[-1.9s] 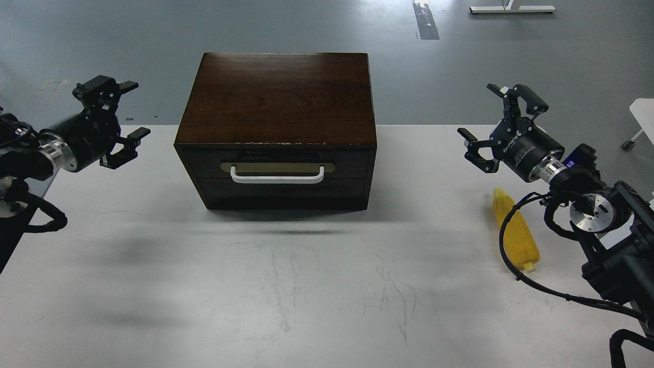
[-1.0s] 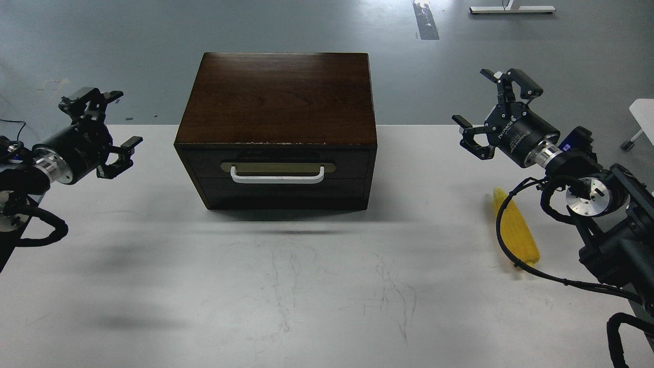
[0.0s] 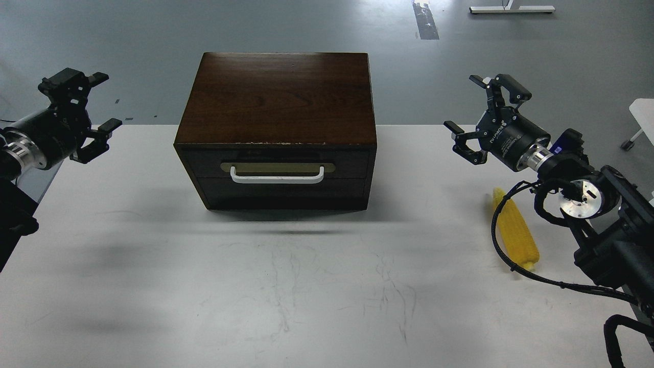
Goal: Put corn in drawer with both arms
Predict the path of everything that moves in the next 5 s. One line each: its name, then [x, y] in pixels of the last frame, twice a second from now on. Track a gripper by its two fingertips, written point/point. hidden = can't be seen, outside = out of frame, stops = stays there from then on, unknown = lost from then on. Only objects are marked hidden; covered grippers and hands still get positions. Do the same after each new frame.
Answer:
robot's left gripper: [95, 66]/[110, 110] [92, 50]/[114, 96] outside [231, 60]/[200, 31] [293, 165]/[278, 107] [299, 207]/[288, 157] [307, 212]/[295, 165] [294, 207]/[281, 163] [293, 212]/[280, 169] stops
robot's right gripper: [473, 74]/[447, 116] [474, 77]/[448, 119] [476, 80]/[450, 122] [476, 82]/[450, 124] [476, 87]/[450, 128] stops

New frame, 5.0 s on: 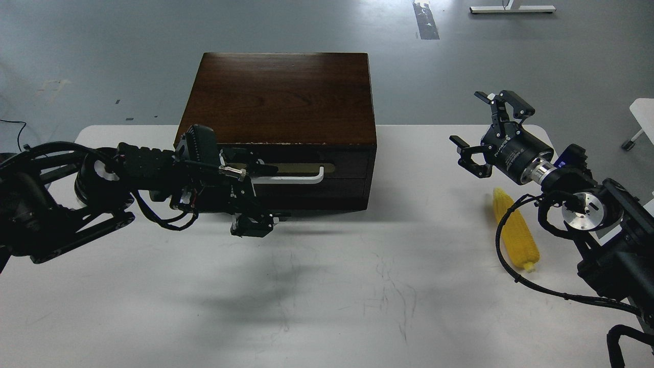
wooden drawer with white handle: [277, 145] [277, 146] [277, 147] [277, 150] [277, 156] [276, 163] [276, 168] [276, 168] [274, 174] [271, 179] [268, 186]
robot's left gripper: [289, 215]/[277, 173] [298, 223]/[288, 180] [299, 223]/[290, 179] [300, 229]/[292, 185] [302, 239]/[295, 194] [310, 249]/[305, 202] [307, 253]/[302, 206] [305, 252]/[300, 205] [302, 266]/[298, 218] [296, 273]/[293, 224] [293, 293]/[291, 243]

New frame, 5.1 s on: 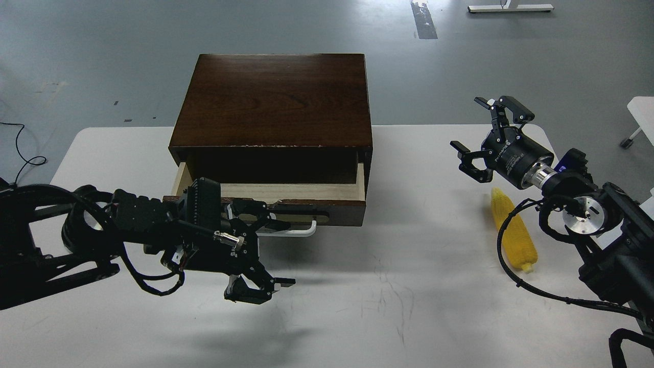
yellow corn cob: [516, 231] [516, 231] [516, 231] [516, 231] [516, 231] [516, 231] [516, 231] [516, 231] [516, 231] [505, 213] [471, 158]
robot's left gripper: [292, 294]/[290, 244] [293, 294]/[292, 242] [297, 290]/[297, 237] [294, 294]/[294, 240] [293, 286]/[292, 232] [302, 254]/[302, 195] outside outside/[127, 48] [105, 45]/[115, 90] [107, 59]/[116, 103] [108, 68]/[116, 111]
robot's right gripper: [479, 96]/[454, 136] [478, 99]/[454, 139] [479, 100]/[455, 139] [478, 100]/[454, 140] [478, 101]/[454, 141] [482, 99]/[458, 138] [483, 105]/[465, 147] [503, 127]/[522, 155] [502, 191]/[539, 193] [501, 219]/[535, 219] [504, 227]/[504, 227]

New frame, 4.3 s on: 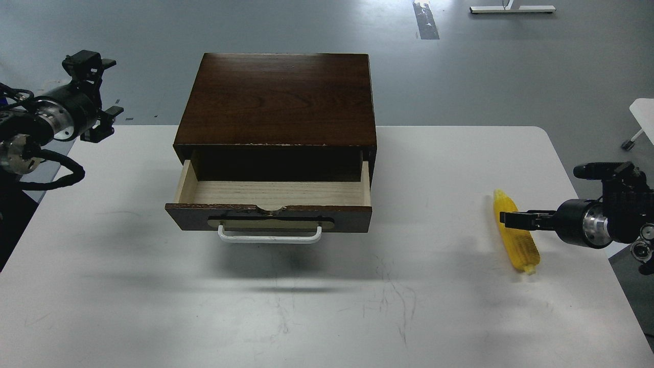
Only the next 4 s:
yellow corn cob: [516, 231] [482, 176] [448, 121] [382, 86] [291, 130] [272, 153] [275, 172] [278, 180] [277, 187]
robot's left gripper: [106, 53]/[116, 98] [108, 67]/[116, 109] [110, 68]/[119, 111] [106, 60]/[116, 103] [95, 56]/[106, 100] [86, 55]/[98, 99] stops
robot's right gripper: [500, 211]/[536, 211] [504, 230]/[512, 230] [493, 176]/[493, 176] [374, 95]/[374, 95] [278, 150]/[278, 150] [284, 169]/[287, 148] [284, 182]/[293, 130] [248, 158]/[265, 104] outside

